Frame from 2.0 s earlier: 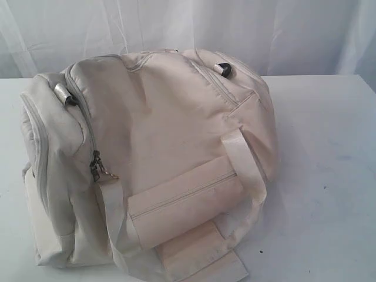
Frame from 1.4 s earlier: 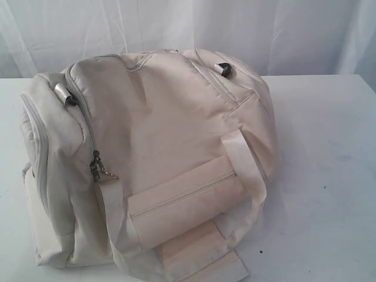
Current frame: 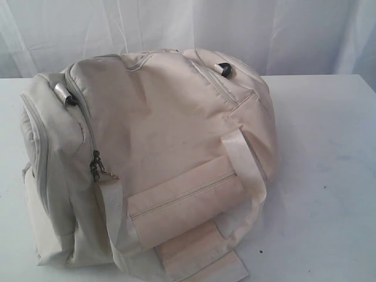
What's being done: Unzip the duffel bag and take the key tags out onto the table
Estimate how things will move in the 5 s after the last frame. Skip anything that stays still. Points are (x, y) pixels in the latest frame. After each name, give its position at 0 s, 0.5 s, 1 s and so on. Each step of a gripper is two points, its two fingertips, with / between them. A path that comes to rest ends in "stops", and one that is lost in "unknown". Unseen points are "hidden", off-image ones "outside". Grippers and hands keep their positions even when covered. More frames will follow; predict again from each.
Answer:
robot's left gripper: outside (54, 137)/(57, 137) (23, 144)/(55, 151) (32, 173)/(81, 177) (51, 173)/(81, 175) (58, 174)/(67, 175) stops
robot's right gripper: outside outside outside outside outside outside outside outside (235, 98)/(235, 98) (131, 157)/(132, 155) (102, 187)/(112, 157)

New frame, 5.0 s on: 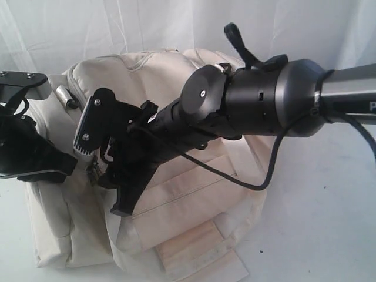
robot's right gripper: (102, 187)/(112, 157) (104, 187)/(114, 158) (105, 183)/(111, 165) (106, 169)/(106, 168) (101, 133)/(101, 133) (93, 105)/(94, 104) (76, 80)/(76, 79) (64, 72)/(65, 71) (64, 60)/(65, 59) (73, 50)/(73, 49) (91, 50)/(91, 49)

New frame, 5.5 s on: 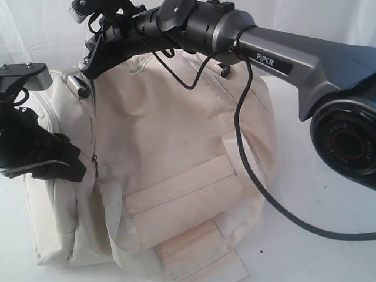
robot's left gripper: (54, 171)/(87, 171) (34, 133)/(76, 130) (23, 102)/(67, 91) (21, 114)/(61, 93) (40, 114)/(77, 94) (52, 105)/(58, 102) (41, 95)/(47, 93) (38, 97)/(45, 94) (37, 97)/(44, 94) (38, 97)/(44, 94) (44, 91)/(50, 88)
robot's right gripper: (91, 47)/(91, 47) (91, 48)/(91, 48) (91, 48)/(91, 48) (90, 49)/(91, 48) (91, 49)/(91, 48) (91, 50)/(91, 49) (99, 40)/(100, 40) (114, 56)/(115, 55) (119, 51)/(120, 51) (123, 47)/(123, 47) (140, 42)/(140, 42)

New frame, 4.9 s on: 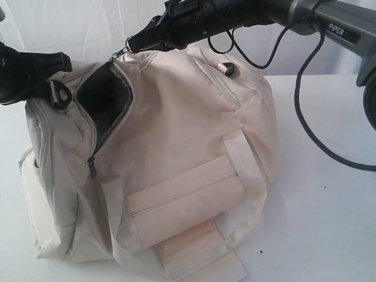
robot's left gripper: (41, 94)/(47, 91) (44, 89)/(51, 86) (39, 93)/(45, 90) (40, 90)/(47, 87) (37, 94)/(43, 92) (35, 96)/(43, 93) (2, 79)/(37, 70) (31, 71)/(63, 66) (109, 51)/(140, 53) (115, 35)/(146, 34) (93, 73)/(131, 72)
robot's right gripper: (134, 44)/(135, 44) (149, 46)/(150, 46) (167, 40)/(168, 40) (177, 37)/(177, 37) (175, 43)/(186, 40) (192, 19)/(215, 14) (231, 22)/(235, 23) (237, 61)/(237, 61) (238, 76)/(238, 76) (234, 72)/(234, 72) (232, 71)/(232, 71)

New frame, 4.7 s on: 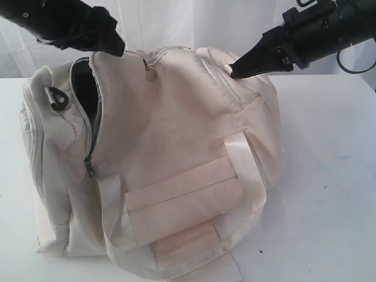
robot's left gripper: (89, 48)/(127, 47) (98, 83)/(135, 82) (112, 91)/(144, 86) (124, 79)/(127, 78) (118, 75)/(122, 75) (114, 88)/(117, 88) (112, 94)/(116, 94) stops
robot's right gripper: (233, 72)/(233, 72) (232, 71)/(232, 71) (232, 71)/(232, 71) (231, 71)/(231, 71) (231, 76)/(231, 76) (229, 75)/(229, 75) (208, 61)/(208, 61) (187, 30)/(188, 30) (157, 72)/(172, 51) (157, 76)/(172, 52) (157, 69)/(173, 45)

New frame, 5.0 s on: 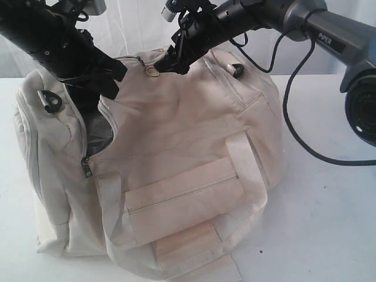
robot's left gripper: (115, 94)/(118, 95) (115, 94)/(119, 94) (115, 93)/(119, 94) (115, 93)/(119, 94) (115, 95)/(119, 95) (119, 112)/(121, 114) (124, 100)/(126, 101) (123, 93)/(125, 95) (121, 100)/(123, 102) (120, 103)/(122, 106) (121, 113)/(123, 115)
robot's right gripper: (157, 69)/(173, 45) (160, 76)/(172, 54) (160, 69)/(167, 48) (156, 79)/(164, 58) (169, 66)/(176, 57) (163, 75)/(169, 53) (155, 78)/(161, 55) (155, 86)/(162, 65) (156, 99)/(162, 84) (160, 94)/(165, 86) (173, 76)/(179, 68)

